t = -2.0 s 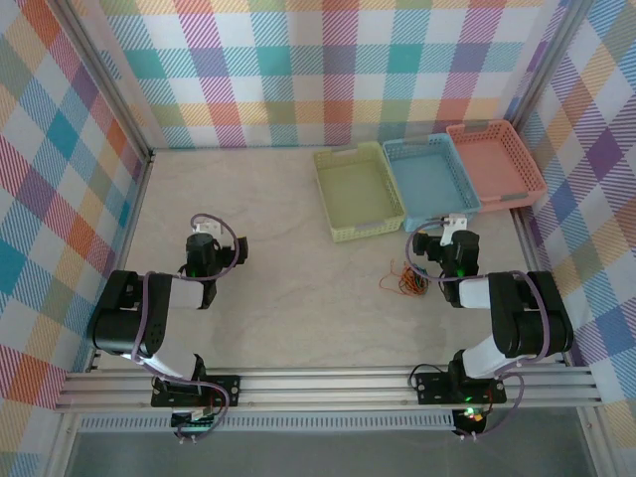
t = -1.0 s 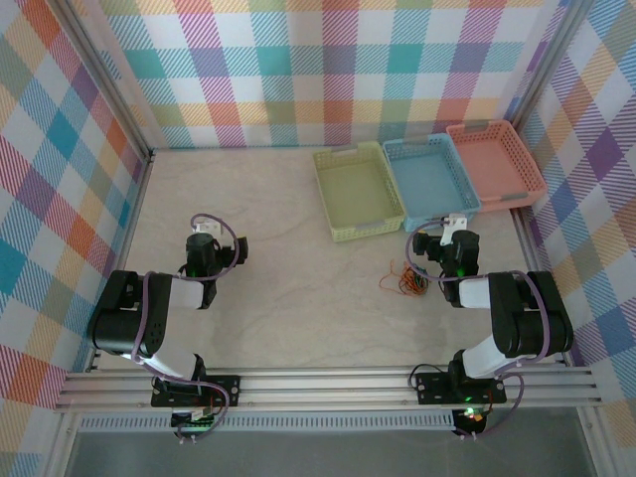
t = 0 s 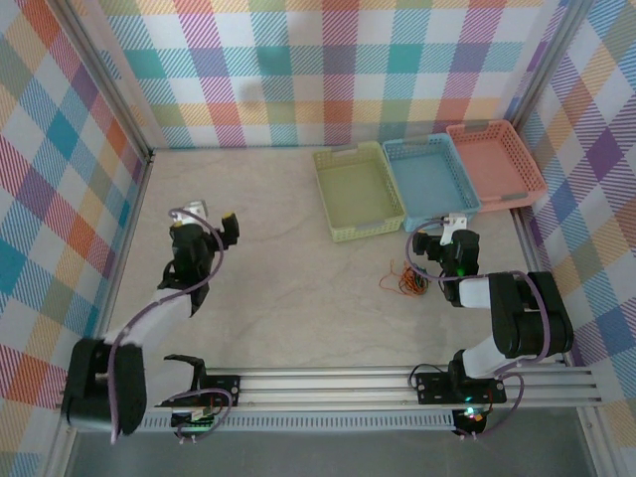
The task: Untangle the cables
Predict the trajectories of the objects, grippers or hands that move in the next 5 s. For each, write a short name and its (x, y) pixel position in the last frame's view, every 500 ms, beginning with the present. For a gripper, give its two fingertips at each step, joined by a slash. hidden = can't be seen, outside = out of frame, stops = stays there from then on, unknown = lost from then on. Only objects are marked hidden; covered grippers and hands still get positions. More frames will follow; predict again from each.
green plastic basket: (358, 191) (358, 191) (358, 191) (358, 191) (358, 191) (358, 191) (358, 191) (350, 191) (338, 191) (324, 193) (312, 195)
blue plastic basket: (430, 182) (430, 182) (430, 182) (430, 182) (430, 182) (430, 182) (430, 182) (425, 178) (415, 173) (401, 180) (389, 189)
pink plastic basket: (496, 165) (496, 165) (496, 165) (496, 165) (496, 165) (496, 165) (496, 165) (494, 168) (488, 172) (476, 174) (464, 181)
robot's left gripper: (191, 221)/(227, 215) (186, 200)/(218, 184) (210, 243)/(242, 233) (211, 254)/(243, 246) stops
robot's right gripper: (421, 231)/(454, 231) (438, 197)/(471, 202) (433, 182)/(462, 187) (439, 169)/(466, 177) (452, 162)/(477, 172) (458, 176)/(482, 185) (459, 185)/(480, 192) (456, 188)/(465, 190) (448, 187)/(451, 188) (432, 193)/(434, 193) (424, 203)/(426, 203)

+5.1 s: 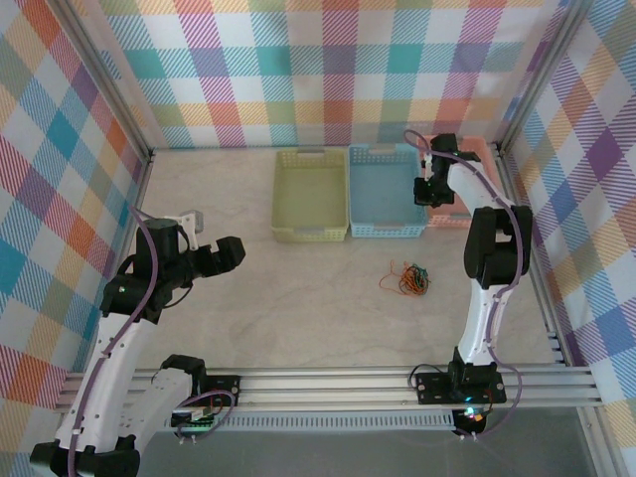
green plastic basket: (310, 195) (294, 195) (284, 196) stops
blue plastic basket: (387, 191) (369, 191) (360, 192) stops
pink plastic basket: (462, 182) (443, 183) (432, 184) stops
tangled multicolour cable bundle: (414, 280) (414, 280) (414, 280) (414, 280) (414, 280) (414, 280) (412, 281) (399, 282) (370, 284) (333, 286) (328, 283)
thin orange cable: (400, 281) (400, 281) (400, 281) (400, 281) (400, 281) (400, 281) (398, 282) (384, 282) (355, 284) (318, 290) (314, 289)
robot's left gripper: (209, 254)/(240, 246) (209, 254)/(240, 246) (209, 254)/(240, 246) (209, 254)/(240, 246) (209, 254)/(240, 246) (209, 254)/(240, 246) (209, 254)/(240, 246) (210, 254)/(241, 246) (218, 256)/(248, 248) (243, 276)/(266, 265) (273, 285)/(295, 278)
robot's right gripper: (421, 203)/(423, 203) (404, 203)/(406, 204) (392, 204)/(394, 205) (389, 192)/(402, 194) (403, 232)/(423, 235) (406, 264)/(428, 268) (405, 272)/(425, 276) (405, 272)/(407, 273) (371, 280)/(371, 280) (337, 277)/(337, 277) (332, 275)/(333, 275)

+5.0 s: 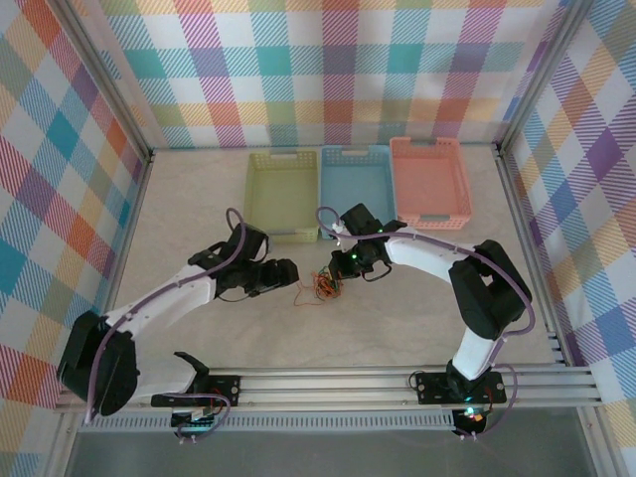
thin orange cable: (314, 289) (314, 289) (314, 289) (306, 286) (298, 284) (287, 281) (278, 278) (269, 271) (260, 268) (253, 269) (246, 265)
robot's left gripper: (274, 285)/(295, 278) (285, 283)/(300, 278) (292, 283)/(296, 282) (288, 278)/(288, 278) (270, 271)/(271, 271) (248, 270)/(248, 269) (234, 268)/(234, 268) (223, 253)/(223, 253) (204, 249)/(204, 249) (188, 248)/(189, 248) (173, 248)/(173, 248)

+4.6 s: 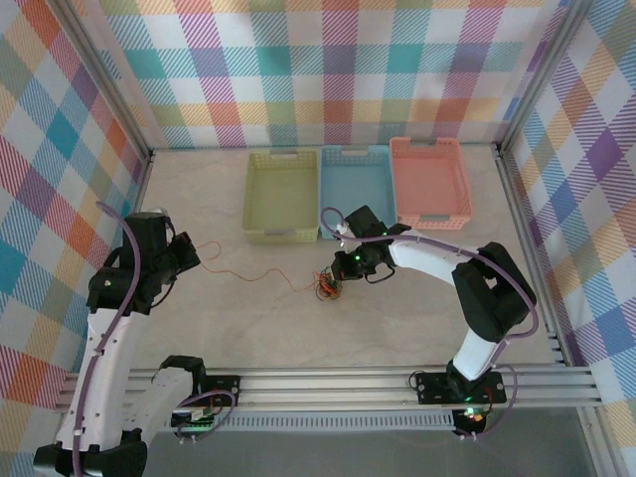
thin orange cable: (251, 269) (244, 264) (237, 258) (239, 257) (267, 270) (271, 266) (269, 255) (265, 248) (262, 245) (270, 253) (293, 277)
robot's left gripper: (184, 248)/(185, 248) (172, 248)/(173, 248) (157, 234)/(157, 234) (155, 229)/(156, 229) (205, 250)/(206, 250) (220, 246)/(221, 245) (221, 231)/(221, 231) (219, 222)/(219, 221) (217, 220)/(217, 220) (215, 218)/(215, 218) (212, 243)/(230, 231)
robot's right gripper: (335, 276)/(335, 276) (340, 272)/(341, 272) (343, 272)/(343, 272) (344, 271)/(345, 271) (346, 271)/(350, 271) (343, 255)/(355, 254) (318, 270)/(329, 259) (318, 282)/(324, 265) (318, 295)/(319, 278) (315, 283)/(316, 283) (318, 256)/(319, 255)

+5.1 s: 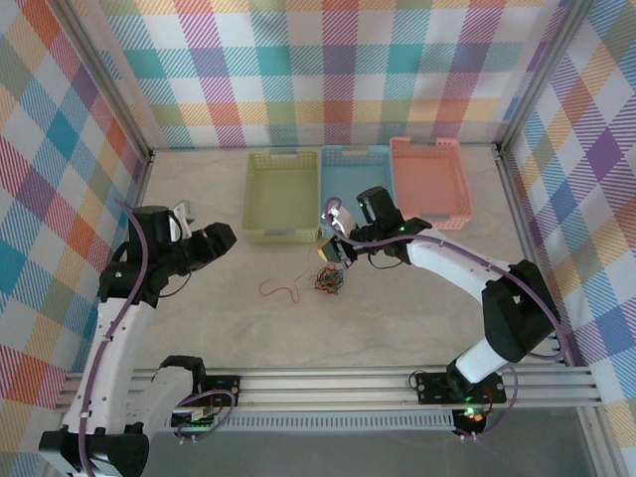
thin orange cable: (298, 281) (304, 273) (310, 266) (316, 261) (318, 260) (320, 259) (322, 258) (328, 258) (340, 257) stops
robot's left gripper: (216, 246)/(233, 234) (273, 272)/(285, 267) (298, 275)/(312, 272) (313, 270)/(328, 267) (316, 271)/(326, 271) (318, 272)/(323, 272) (315, 274)/(318, 274) (314, 275)/(315, 275) (305, 278)/(306, 278) (309, 277)/(324, 277) (316, 275)/(338, 276)
robot's right gripper: (320, 252)/(320, 252) (319, 243)/(319, 242) (323, 243)/(323, 243) (334, 238)/(334, 238) (335, 237)/(335, 237) (338, 239)/(338, 239) (344, 238)/(344, 239) (353, 232)/(354, 232) (369, 230)/(369, 230) stops

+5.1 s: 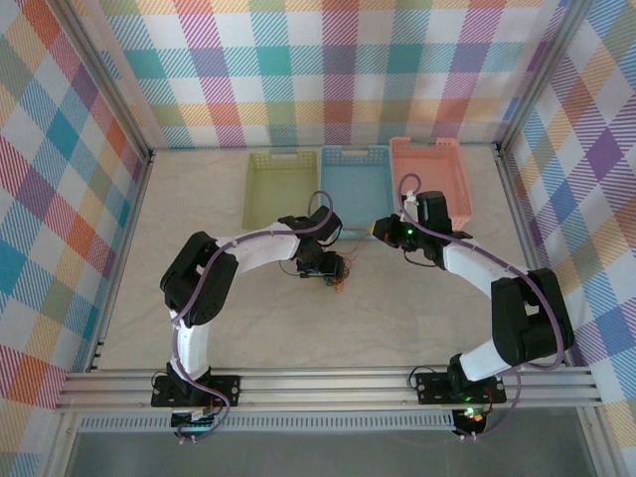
tangled multicolour cable bundle: (335, 271) (325, 269) (295, 266) (283, 265) (270, 265) (255, 262) (251, 261) (266, 257) (279, 257) (283, 263) (284, 265)
thin orange cable: (345, 256) (340, 255) (330, 253) (338, 253) (345, 253) (372, 250) (374, 253) (379, 245) (378, 225) (362, 193) (349, 175)
robot's left gripper: (319, 275)/(337, 276) (317, 276)/(317, 276) (286, 272)/(286, 272) (272, 275)/(273, 275) (261, 274)/(262, 274) (246, 269)/(246, 268) (242, 269)/(242, 269) (259, 272)/(259, 272) (275, 265)/(276, 265) (276, 273)/(277, 273) (278, 273)/(278, 273)
robot's right gripper: (372, 229)/(372, 230) (373, 230)/(374, 230) (389, 229)/(389, 229) (401, 230)/(401, 231) (412, 234)/(413, 234) (422, 235)/(422, 235) (428, 235)/(428, 236) (418, 222)/(419, 223) (405, 188)/(405, 189) (386, 140)/(386, 140) (367, 111)/(368, 111)

